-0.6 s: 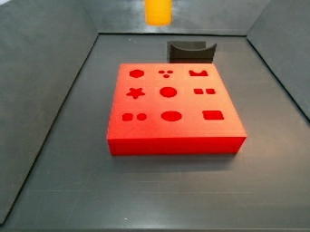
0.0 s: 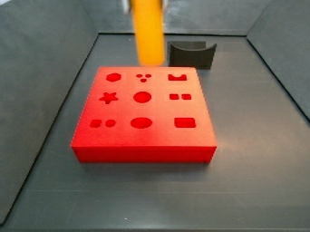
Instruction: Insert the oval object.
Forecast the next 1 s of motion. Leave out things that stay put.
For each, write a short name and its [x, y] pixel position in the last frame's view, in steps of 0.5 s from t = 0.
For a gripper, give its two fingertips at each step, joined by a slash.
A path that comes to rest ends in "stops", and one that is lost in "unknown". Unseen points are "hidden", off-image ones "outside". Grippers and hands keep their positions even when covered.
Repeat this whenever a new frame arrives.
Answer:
orange oval peg: [149, 29] [143, 56] [141, 86]
robot gripper: [128, 13]/[164, 11] [125, 53]/[158, 51] [125, 85]/[155, 83]

